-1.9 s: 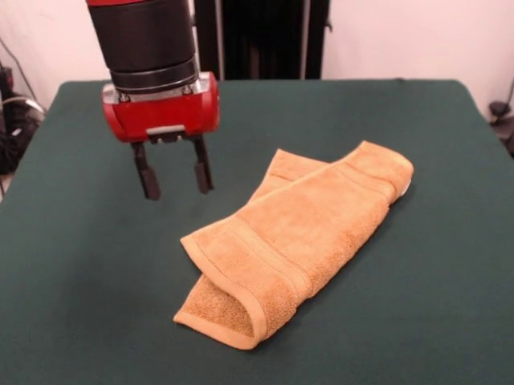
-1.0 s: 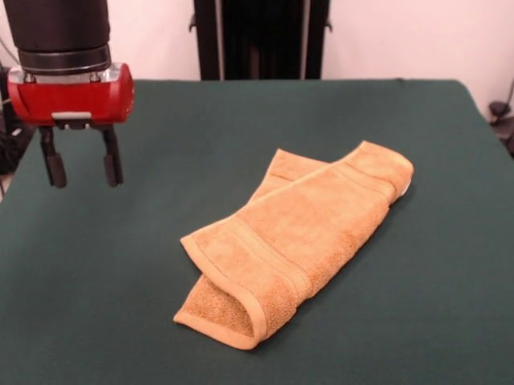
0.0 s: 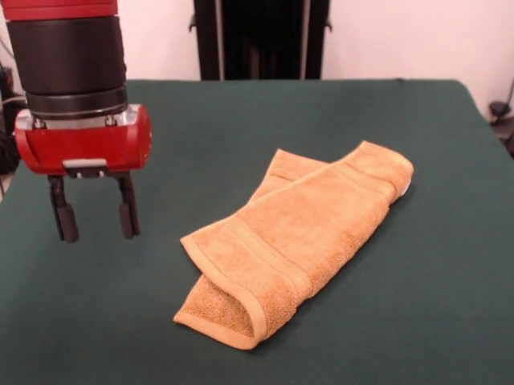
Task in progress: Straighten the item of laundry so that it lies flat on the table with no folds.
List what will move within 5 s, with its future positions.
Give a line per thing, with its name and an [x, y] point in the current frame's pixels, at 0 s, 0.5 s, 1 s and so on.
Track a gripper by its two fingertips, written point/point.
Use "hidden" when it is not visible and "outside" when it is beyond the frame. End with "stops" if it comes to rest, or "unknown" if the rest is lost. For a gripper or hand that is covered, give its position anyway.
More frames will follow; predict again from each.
red two-finger gripper: [70, 241]/[131, 237] [129, 273]/[186, 264] [213, 262]/[264, 246] [273, 250]/[320, 229] [270, 279]/[315, 259] [248, 310]/[291, 292] [227, 322]/[270, 305] [211, 305]/[251, 288] [205, 289]/[244, 271] [207, 293]/[247, 276] [211, 299]/[252, 282]

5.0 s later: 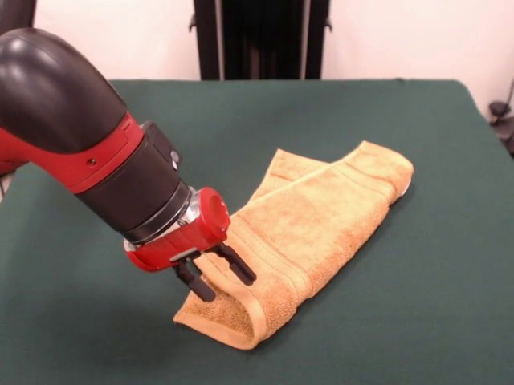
orange towel: [291, 237] [291, 237] [292, 237] [294, 238] [297, 239] [302, 241] [305, 241] [303, 240] [292, 235] [269, 226] [257, 220]
red two-finger gripper: [211, 299]/[252, 282] [215, 302]/[255, 286] [233, 305]/[271, 288] [243, 308]/[280, 291] [251, 313]/[288, 295] [271, 315]/[297, 302] [289, 316]/[304, 306] [284, 308]/[299, 298] [253, 281]/[269, 272] [192, 228]/[210, 226] [175, 194]/[193, 201]

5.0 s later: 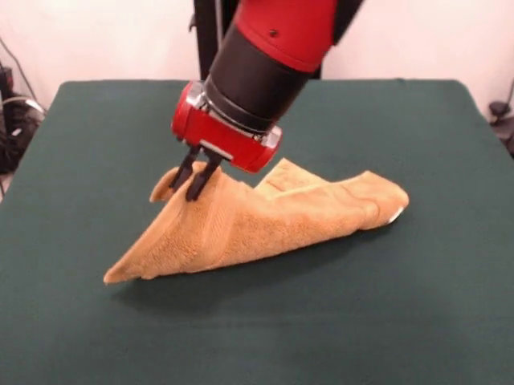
orange towel: [255, 219] [229, 211] [186, 212] [142, 207] [144, 197] [163, 175] [184, 136] [190, 85] [190, 56] [192, 49] [187, 51]
red two-finger gripper: [173, 191]/[191, 199] [133, 167]/[146, 183] [70, 162]/[83, 177] [21, 138]/[32, 148] [59, 100]/[64, 108] [106, 61]/[111, 69] [123, 27]/[127, 35] outside outside outside outside

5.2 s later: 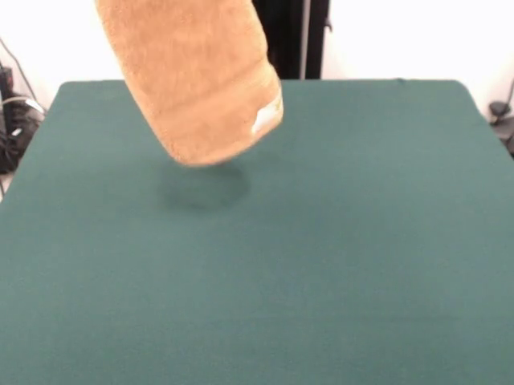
orange towel: [185, 53] [180, 130] [175, 166] stops
red two-finger gripper: outside outside outside outside [78, 40]/[114, 48] [89, 102]/[126, 112] [106, 130]/[138, 136] [118, 119]/[144, 116] [128, 124]/[155, 111] [134, 154]/[161, 137] [129, 158]/[154, 140]

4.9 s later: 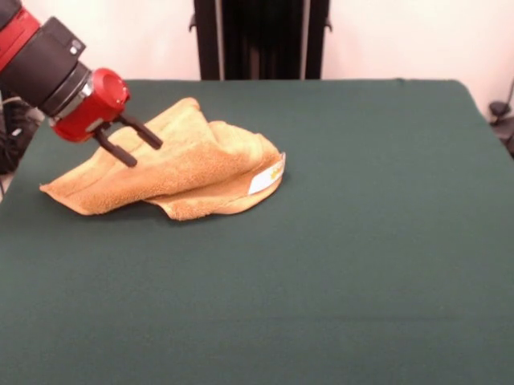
red two-finger gripper: [133, 164]/[159, 147] [114, 146]/[139, 128] [80, 144]/[105, 128] [65, 155]/[93, 140] [57, 156]/[84, 139] [59, 154]/[84, 137] [77, 155]/[99, 137] [103, 152]/[123, 133] [113, 149]/[128, 134] [116, 148]/[124, 143] [119, 147]/[129, 146]

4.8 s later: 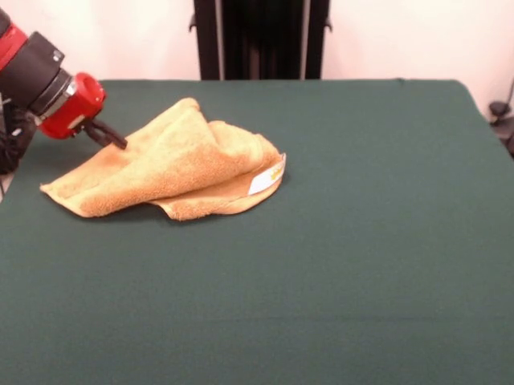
orange towel: [176, 168] [174, 167] [172, 163] [175, 142] [177, 131] [186, 135] [190, 142] [180, 145] [171, 143] [190, 138] [205, 140]
red two-finger gripper: [115, 151]/[124, 147] [124, 142]/[137, 144] [141, 124]/[154, 130] [170, 59]/[182, 71] [176, 28]/[188, 42] [199, 43]/[210, 56] [217, 79]/[228, 92] [185, 85]/[195, 96] [154, 70]/[163, 79] [218, 69]/[229, 80] [253, 84]/[265, 94]

